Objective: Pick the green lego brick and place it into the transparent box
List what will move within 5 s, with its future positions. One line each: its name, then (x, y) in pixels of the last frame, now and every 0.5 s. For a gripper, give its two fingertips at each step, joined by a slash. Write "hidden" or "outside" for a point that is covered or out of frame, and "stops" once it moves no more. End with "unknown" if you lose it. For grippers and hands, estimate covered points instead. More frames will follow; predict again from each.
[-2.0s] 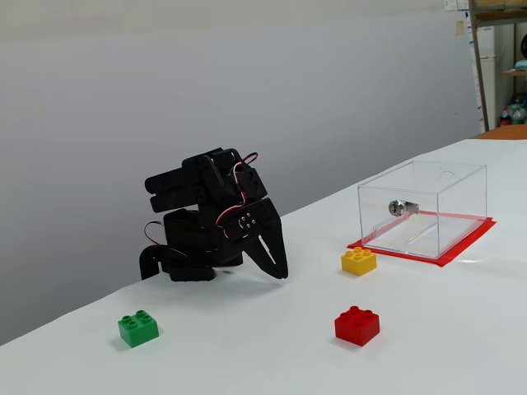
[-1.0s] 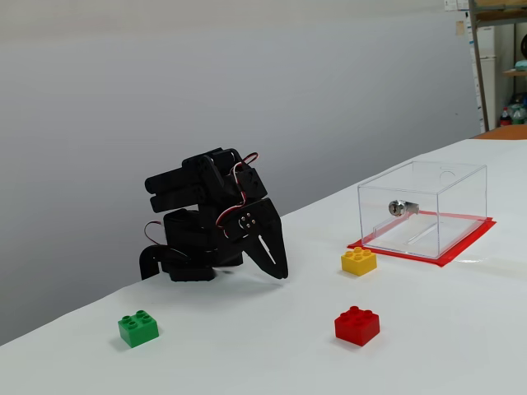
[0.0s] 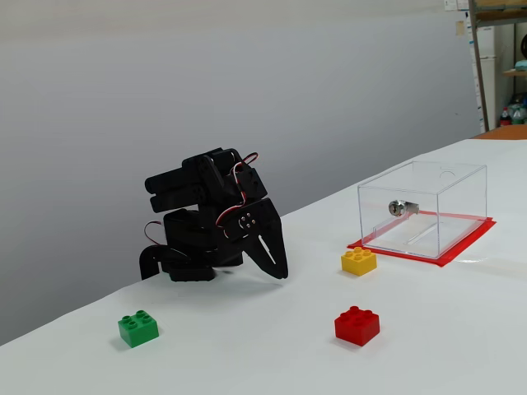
gripper: (283, 276)/(283, 276) (283, 276)/(283, 276) (287, 275)/(287, 275) (270, 268)/(270, 268) (238, 254)/(238, 254) (181, 270)/(181, 270) (150, 285)/(150, 285) (147, 296)/(135, 291) (135, 316)/(110, 307) (138, 322)/(113, 312) (148, 325)/(123, 314)

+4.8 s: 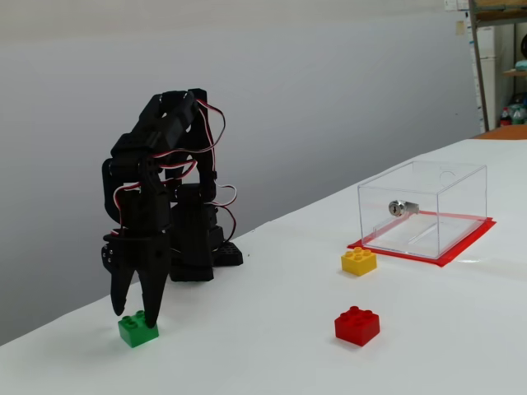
green lego brick: (138, 328) (136, 328) (137, 315) (138, 301) (153, 264) (210, 202) (294, 159) (351, 136) (394, 124) (414, 139) (418, 171)
gripper: (146, 324)/(121, 313) (149, 334)/(124, 322) (144, 336)/(130, 329) (142, 334)/(129, 328) (151, 279)/(132, 280) (219, 213)/(195, 219) (317, 171)/(297, 182) (364, 140)/(359, 147) (392, 129)/(396, 133) (410, 140)/(418, 144) (404, 146)/(413, 150)

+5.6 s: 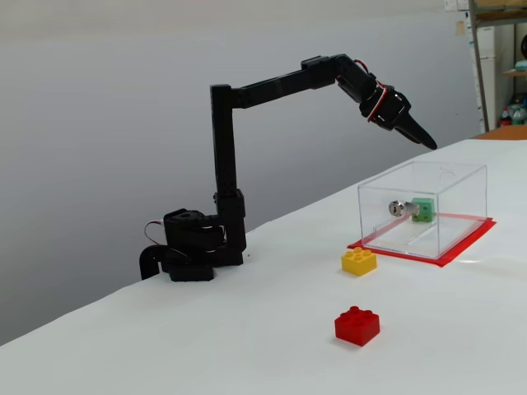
gripper: (404, 146)/(420, 153) (408, 147)/(408, 147) (413, 138)/(413, 138) (368, 166)/(368, 166) (324, 192)/(324, 192) (306, 216)/(306, 216) (314, 259)/(314, 259) (307, 270)/(307, 270) (286, 276)/(285, 276) stops

